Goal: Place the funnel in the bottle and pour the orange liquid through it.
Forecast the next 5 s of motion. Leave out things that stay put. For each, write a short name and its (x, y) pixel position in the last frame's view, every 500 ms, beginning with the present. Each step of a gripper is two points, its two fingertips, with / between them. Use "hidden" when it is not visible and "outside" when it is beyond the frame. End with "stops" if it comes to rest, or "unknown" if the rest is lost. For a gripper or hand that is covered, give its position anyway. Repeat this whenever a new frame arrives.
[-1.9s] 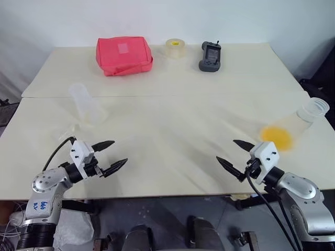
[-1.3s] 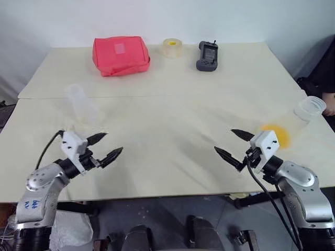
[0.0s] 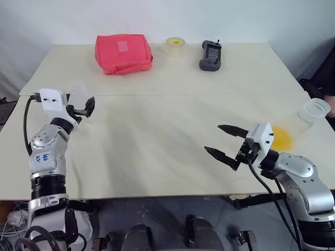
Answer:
small translucent conical flask: (85, 103) (92, 101) (124, 102) (158, 119) (184, 134) stops
left gripper: (69, 94)/(94, 96) (78, 91)/(98, 92) (116, 89)/(132, 94) (157, 105)/(166, 115) (189, 120)/(193, 135) (187, 119)/(191, 141) (141, 108)/(152, 128) (81, 124)/(103, 135) (57, 133)/(82, 139) (66, 128)/(90, 129) (71, 128)/(80, 129)
right gripper: (204, 146)/(217, 126) (205, 146)/(218, 125) (209, 148)/(222, 127) (215, 155)/(229, 133) (220, 160)/(234, 138) (221, 157)/(236, 135) (217, 161)/(227, 135) (199, 161)/(205, 130) (197, 166)/(200, 135) (197, 163)/(201, 133) (201, 161)/(206, 131)

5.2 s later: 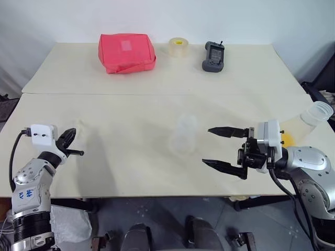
clear plastic funnel: (73, 129) (73, 129) (77, 129) (79, 129) (81, 127) (87, 118) (110, 103) (159, 101) (176, 104) (182, 105) (186, 112)
left gripper: (73, 128)/(76, 129) (76, 123)/(87, 125) (76, 124)/(102, 127) (75, 124)/(100, 125) (74, 123)/(90, 124) (81, 116)/(83, 117) (101, 100)/(103, 101) (149, 97)/(150, 99) (166, 100)/(167, 103) (173, 102)/(173, 104) (180, 103)/(178, 108)
right gripper: (202, 160)/(208, 130) (203, 156)/(209, 127) (204, 155)/(210, 126) (204, 154)/(211, 126) (204, 154)/(211, 127) (206, 154)/(214, 126) (211, 153)/(219, 125) (216, 153)/(227, 127) (219, 153)/(233, 128) (221, 152)/(236, 129) (221, 153)/(236, 129)

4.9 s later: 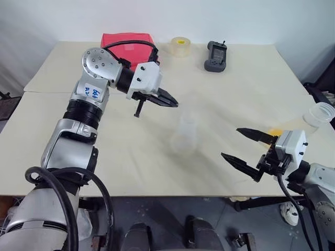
large clear plastic bottle: (299, 129) (299, 129) (298, 129) (297, 129) (297, 128) (297, 127) (298, 126) (260, 86) (222, 91) (223, 85) (228, 76)
left gripper: (178, 104)/(178, 106) (189, 100)/(179, 118) (172, 107)/(165, 128) (147, 120)/(148, 139) (143, 119)/(146, 139) (145, 119)/(149, 139) (147, 119)/(152, 140) (144, 115)/(148, 137) (145, 111)/(147, 135) (148, 113)/(149, 137) (150, 112)/(151, 136)
right gripper: (221, 153)/(236, 129) (220, 154)/(236, 130) (244, 152)/(267, 136) (272, 149)/(307, 141) (286, 135)/(321, 131) (292, 122)/(323, 119) (298, 109)/(325, 107) (252, 72)/(287, 68) (199, 93)/(211, 70) (198, 107)/(201, 79) (200, 105)/(202, 79)

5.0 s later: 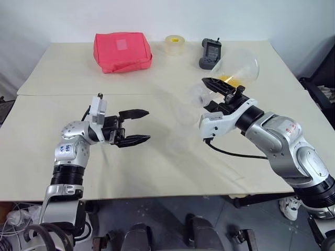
large clear plastic bottle: (228, 76) (223, 77) (224, 71) (221, 69) (220, 68) (217, 65) (214, 62) (211, 64) (223, 84) (238, 104) (245, 113)
left gripper: (150, 112)/(151, 136) (150, 111)/(151, 135) (150, 111)/(151, 135) (150, 111)/(151, 135) (150, 111)/(151, 135) (151, 112)/(152, 135) (151, 112)/(153, 136) (151, 112)/(153, 135) (149, 110)/(153, 131) (147, 109)/(153, 127) (145, 112)/(152, 130)
right gripper: (200, 105)/(202, 79) (198, 108)/(196, 86) (198, 106)/(195, 84) (196, 106)/(192, 83) (196, 106)/(191, 84) (194, 104)/(189, 82) (192, 103)/(185, 82) (190, 103)/(185, 78) (211, 84)/(233, 71) (235, 86)/(261, 83) (239, 94)/(271, 93)

